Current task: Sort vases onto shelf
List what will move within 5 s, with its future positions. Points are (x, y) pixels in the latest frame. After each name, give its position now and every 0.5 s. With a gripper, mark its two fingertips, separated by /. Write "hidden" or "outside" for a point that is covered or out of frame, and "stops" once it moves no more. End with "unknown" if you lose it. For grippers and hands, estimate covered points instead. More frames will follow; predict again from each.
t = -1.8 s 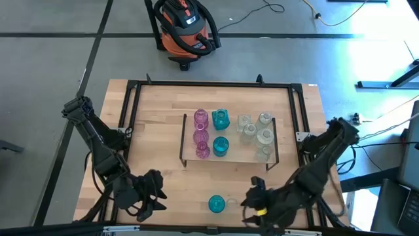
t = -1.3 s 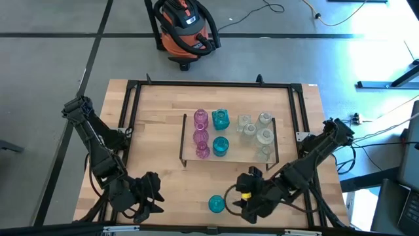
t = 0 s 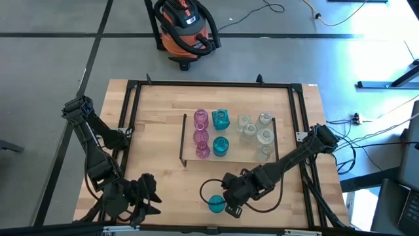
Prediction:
robot's left gripper: (161, 203)/(161, 213) (164, 198)/(164, 208) (166, 191)/(167, 201) (167, 191)/(168, 200) (169, 188)/(170, 197) (171, 186)/(172, 196) (171, 186)/(172, 195) (171, 186)/(172, 195) (171, 186)/(172, 196) (171, 187)/(172, 196) (172, 195)/(172, 205)
robot's right gripper: (232, 199)/(233, 196) (236, 195)/(236, 195) (242, 178)/(242, 178) (238, 158)/(238, 158) (257, 148)/(257, 148) (256, 140)/(256, 140) (255, 137)/(255, 137) (251, 139)/(255, 133) (248, 176)/(247, 167) (245, 215)/(245, 205) (224, 222)/(225, 209)

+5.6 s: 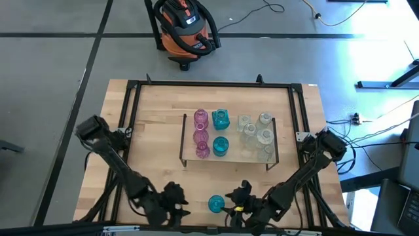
round teal glass vase: (217, 204) (212, 204) (208, 203) (204, 202) (204, 203) (206, 206) (206, 201) (205, 194) (207, 193) (210, 194) (213, 197)
robot's left gripper: (188, 204)/(190, 213) (193, 211)/(196, 219) (197, 206)/(200, 213) (195, 208)/(198, 216) (194, 210)/(196, 218) (194, 207)/(195, 215) (193, 191)/(196, 199) (193, 192)/(196, 199) (192, 193)/(194, 201) (191, 193)/(193, 201) (195, 193)/(197, 200)
robot's right gripper: (221, 207)/(225, 197) (212, 209)/(215, 197) (205, 209)/(208, 198) (203, 207)/(203, 203) (201, 205)/(201, 205) (216, 218)/(219, 212) (211, 213)/(218, 202) (208, 202)/(214, 195) (213, 205)/(215, 202) (228, 203)/(228, 203) (223, 200)/(224, 197)

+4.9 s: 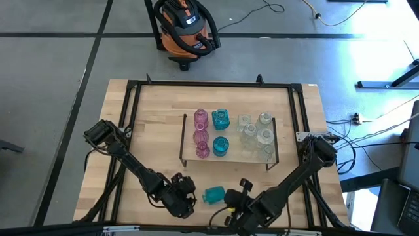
round teal glass vase: (213, 195) (213, 202) hidden hidden hidden hidden hidden (218, 174) (219, 160) (219, 155) (219, 152)
round teal glass vase: (221, 146) (221, 146) (221, 146) (221, 146) (221, 146) (221, 146) (221, 146) (221, 146) (220, 145) (220, 141) (219, 137)
robot's left gripper: (194, 192)/(197, 200) (197, 190)/(200, 197) (197, 192)/(200, 199) (195, 194)/(198, 201) (194, 196)/(197, 203) (193, 198)/(196, 205) (193, 198)/(196, 205) (192, 199)/(195, 206) (191, 201)/(193, 209) stops
robot's right gripper: (225, 199)/(225, 198) (218, 204)/(218, 190) (223, 220)/(217, 202) (220, 221)/(215, 206) (224, 218)/(218, 205) (219, 218)/(215, 204) (204, 208)/(207, 192) (210, 172)/(221, 162) (210, 160)/(223, 152) (210, 153)/(223, 146) (209, 151)/(223, 144)

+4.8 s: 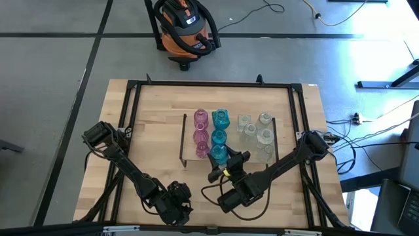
robot's left gripper: (190, 202)/(193, 210) (190, 202)/(193, 209) (190, 202)/(193, 209) (190, 202)/(193, 209) (191, 202)/(193, 210) (191, 203)/(193, 210) (191, 202)/(193, 210) (191, 202)/(194, 210) (200, 190)/(202, 197) (206, 164)/(207, 172) (207, 162)/(208, 170)
robot's right gripper: (210, 152)/(223, 145) (210, 148)/(223, 142) (209, 148)/(223, 141) (208, 145)/(223, 138) (209, 147)/(223, 140) (211, 147)/(225, 140) (209, 151)/(226, 143) (212, 148)/(227, 140) (230, 142)/(247, 128) (263, 144)/(272, 131) (261, 146)/(267, 137)

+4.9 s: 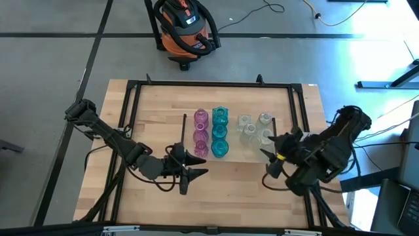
robot's left gripper: (207, 162)/(208, 170) (206, 163)/(208, 171) (206, 166)/(207, 175) (204, 170)/(205, 179) (204, 170)/(205, 179) (206, 169)/(206, 177) (202, 132)/(202, 139) (196, 89)/(195, 93) (174, 87)/(173, 90) (158, 94)/(157, 95) (168, 110)/(168, 111)
robot's right gripper: (261, 148)/(268, 138) (260, 146)/(265, 137) (260, 141)/(266, 133) (259, 137)/(265, 130) (255, 138)/(261, 131) (264, 132)/(270, 124) (276, 130)/(278, 126) (269, 88)/(270, 84) (288, 89)/(290, 85) (289, 95)/(291, 93) (287, 105)/(290, 105)

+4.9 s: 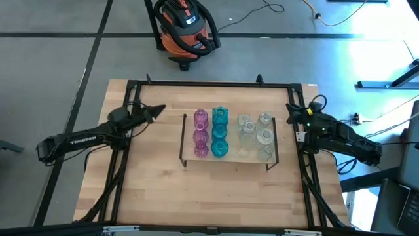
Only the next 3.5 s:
robot's left gripper: (166, 105)/(166, 105) (169, 125)/(170, 126) (170, 134)/(171, 136) stops
robot's right gripper: (287, 103)/(290, 103) (275, 115)/(278, 114) (274, 135)/(278, 135) stops

